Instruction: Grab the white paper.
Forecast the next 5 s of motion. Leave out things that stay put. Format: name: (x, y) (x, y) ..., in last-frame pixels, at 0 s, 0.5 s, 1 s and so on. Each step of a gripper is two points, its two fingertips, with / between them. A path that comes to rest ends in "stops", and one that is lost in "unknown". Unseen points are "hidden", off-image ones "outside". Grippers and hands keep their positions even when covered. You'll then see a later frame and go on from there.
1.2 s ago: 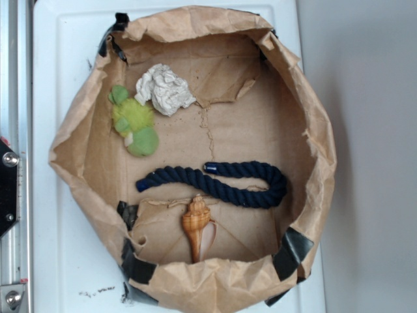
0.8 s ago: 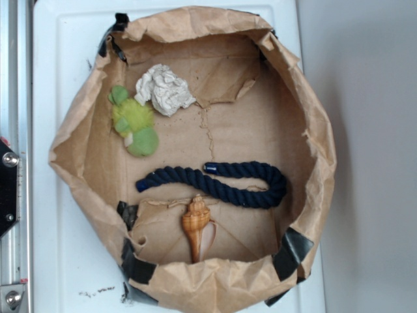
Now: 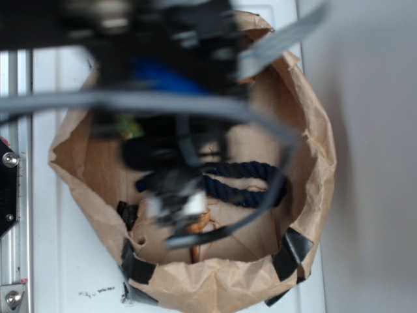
black robot gripper: (179, 202)/(173, 98) (166, 187)/(163, 86) (153, 171)/(153, 75) (153, 171)/(153, 75) (169, 168)/(167, 75) (177, 164)/(174, 73) (167, 151)/(168, 55) (162, 133)/(161, 39) (160, 129)/(157, 38) (165, 141)/(160, 55) (177, 127)/(169, 55)

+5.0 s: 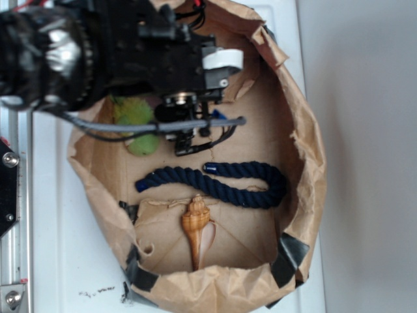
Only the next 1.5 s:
black robot gripper: (177, 127)/(169, 55) (181, 113)/(174, 63) (178, 102)/(173, 73) (173, 111)/(170, 86)

